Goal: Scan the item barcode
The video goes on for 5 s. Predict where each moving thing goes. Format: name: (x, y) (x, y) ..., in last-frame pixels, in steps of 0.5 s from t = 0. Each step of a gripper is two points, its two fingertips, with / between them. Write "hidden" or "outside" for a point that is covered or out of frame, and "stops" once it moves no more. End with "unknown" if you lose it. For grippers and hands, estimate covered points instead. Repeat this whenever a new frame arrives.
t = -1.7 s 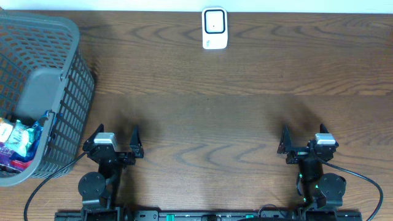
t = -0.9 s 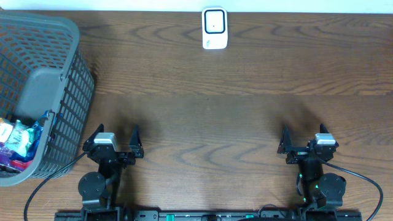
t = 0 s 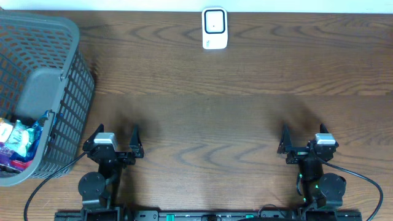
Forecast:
teal wipes packet: (20, 138) (20, 138) (20, 138) (20, 138) (20, 138) (20, 138) (20, 138) hidden (21, 138) (26, 134) (21, 89)
robot's left gripper: (104, 125)/(136, 126) (104, 125)/(136, 126) (104, 125)/(136, 126) (104, 125)/(136, 126) (114, 126)/(141, 126) (116, 116)/(137, 123) (69, 85)/(105, 89) outside/(12, 49) (11, 142)/(26, 111) (27, 134)/(29, 131) (23, 92)/(23, 90)

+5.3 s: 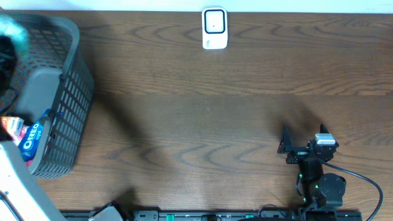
teal wipes packet: (9, 35) (155, 48) (185, 90) (186, 93) (184, 91) (189, 89) (194, 87) (197, 86) stops
robot's left gripper: (12, 38)/(12, 36) (154, 60)/(155, 60) (182, 94)/(183, 94) (183, 97)/(184, 97) (181, 95)/(182, 95) (181, 85)/(205, 85) (140, 64)/(168, 58) (60, 76)/(84, 55) (28, 84)/(46, 56) (17, 110)/(27, 80) (19, 111)/(28, 82)

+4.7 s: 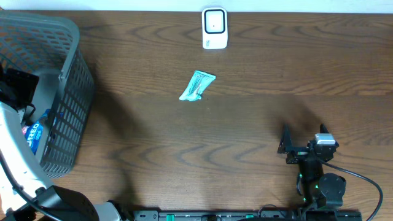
robot's left gripper: (20, 111)/(29, 82) (18, 111)/(28, 82) (17, 114)/(27, 86) (26, 119)/(35, 95) (27, 121)/(36, 98) (24, 118)/(33, 95) (7, 122)/(18, 98) (16, 131)/(27, 111) (8, 127)/(18, 108) (16, 125)/(17, 124) (2, 79)/(2, 77)

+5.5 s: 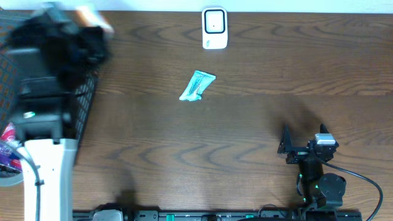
small orange pack: (95, 21) (190, 48) hidden (216, 91) stops
robot's left gripper: (113, 32)/(115, 31) (199, 69)/(200, 69) (197, 87)/(217, 90) (145, 48)/(170, 46) (25, 74)/(44, 51) (18, 100)/(29, 75) (12, 108)/(23, 82) (13, 110)/(24, 84) (14, 109)/(25, 84) (25, 107)/(39, 83) (17, 117)/(30, 95)

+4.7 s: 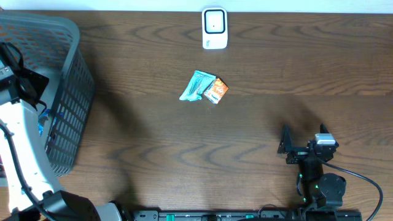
blue Oreo pack: (31, 139) hidden hidden hidden hidden (42, 42) (69, 36) (107, 39) (137, 50) (164, 62) (182, 80)
robot's left gripper: (18, 107)/(32, 83) (18, 124)/(29, 105) (35, 135)/(54, 114) (37, 134)/(46, 128) (43, 116)/(44, 115) (27, 59)/(28, 58) (66, 45)/(67, 45) (97, 48)/(98, 48) (142, 62)/(144, 62) (166, 68)/(168, 68) (173, 71)/(174, 71)

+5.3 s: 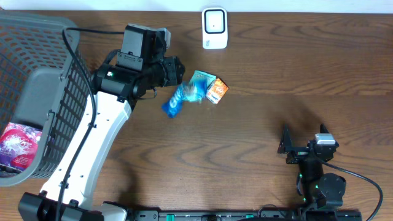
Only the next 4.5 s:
blue Oreo pack: (184, 96) (185, 114) stops
pink and purple pack: (17, 147) (17, 147) hidden (17, 147) (16, 141) (13, 126) (87, 73) (173, 42) (223, 70) (234, 76)
robot's left gripper: (170, 69)/(183, 68) (143, 50)/(162, 46) outside/(4, 49) (4, 132)/(17, 113) (26, 144)/(36, 131) (25, 128)/(26, 127) (30, 41)/(31, 40) (201, 46)/(203, 46) (216, 68)/(227, 68) (158, 39)/(180, 35)

